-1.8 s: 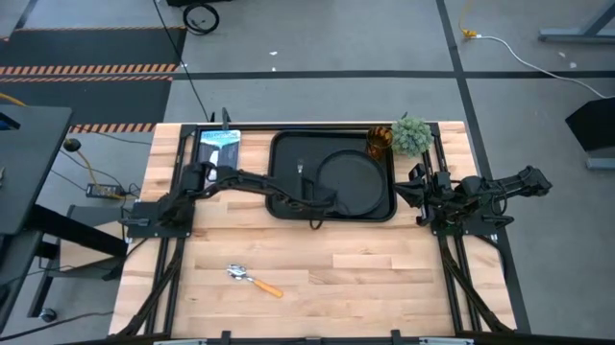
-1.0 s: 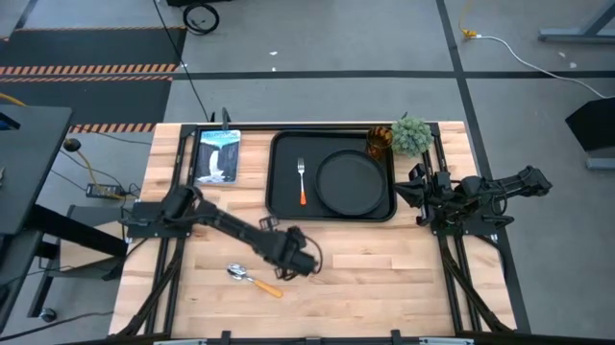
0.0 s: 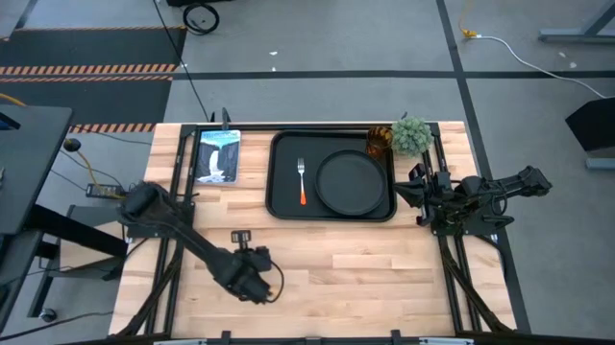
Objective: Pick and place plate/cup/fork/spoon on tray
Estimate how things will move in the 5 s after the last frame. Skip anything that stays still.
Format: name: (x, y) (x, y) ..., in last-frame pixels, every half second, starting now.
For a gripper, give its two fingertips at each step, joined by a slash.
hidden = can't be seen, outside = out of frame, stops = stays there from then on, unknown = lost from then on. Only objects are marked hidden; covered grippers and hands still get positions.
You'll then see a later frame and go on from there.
robot's left gripper: (252, 257)/(252, 257) (262, 270)/(261, 276) (259, 277)/(257, 287) (258, 282)/(256, 285) (266, 256)/(264, 259) (276, 202)/(274, 203) (294, 185)/(291, 186) (294, 181)/(292, 181) (292, 181)/(290, 181) (293, 181)/(288, 181) (293, 179)/(283, 181)

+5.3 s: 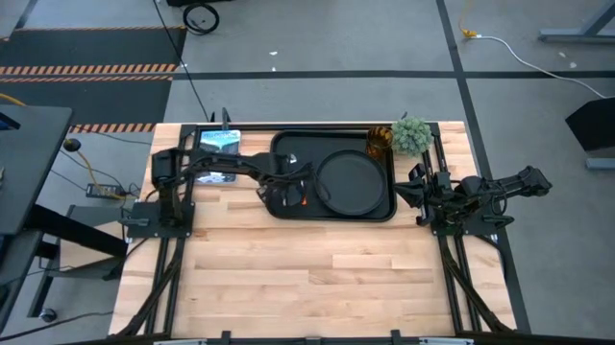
robot's left gripper: (293, 182)/(287, 186) (290, 201)/(290, 201) (269, 208)/(269, 208) (257, 181)/(257, 181) (241, 179)/(241, 179) (241, 188)/(241, 188) (241, 194)/(241, 194) (240, 201)/(240, 201) (243, 207)/(243, 208) stops
robot's right gripper: (394, 187)/(394, 185) (394, 187)/(394, 185) (395, 187)/(395, 185) (395, 187)/(395, 185) (395, 186)/(395, 185) (394, 187)/(394, 185) (387, 196)/(387, 194) (384, 201)/(384, 199) stops

